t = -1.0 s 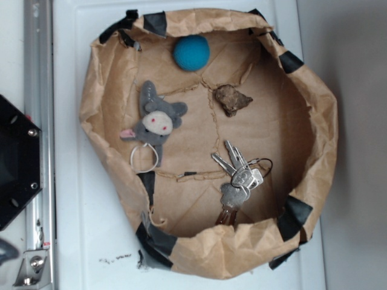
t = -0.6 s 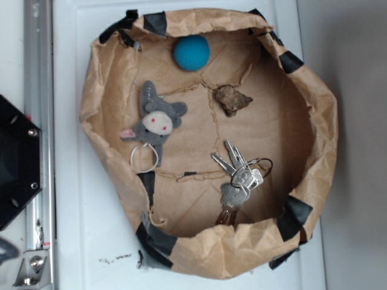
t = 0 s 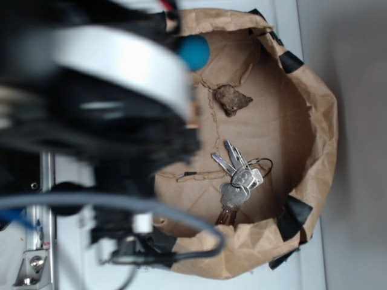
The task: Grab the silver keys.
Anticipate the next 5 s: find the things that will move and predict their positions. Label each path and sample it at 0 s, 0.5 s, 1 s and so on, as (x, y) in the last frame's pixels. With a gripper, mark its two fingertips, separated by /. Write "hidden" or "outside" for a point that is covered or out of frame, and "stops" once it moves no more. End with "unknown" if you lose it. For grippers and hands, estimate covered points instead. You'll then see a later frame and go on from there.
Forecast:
silver keys: (238, 182) (238, 182) (238, 182) (238, 182) (238, 182) (238, 182) (238, 182) hidden hidden (246, 181) hidden
robot's right gripper: (123, 139)/(118, 226) (213, 152)/(183, 223) (214, 153)/(184, 224) (247, 115)/(225, 174) (240, 121)/(213, 173) (241, 140)/(215, 192) (245, 151)/(228, 202) (243, 165)/(230, 214) (244, 174)/(234, 213) (238, 181)/(232, 203) (232, 178)/(229, 191)

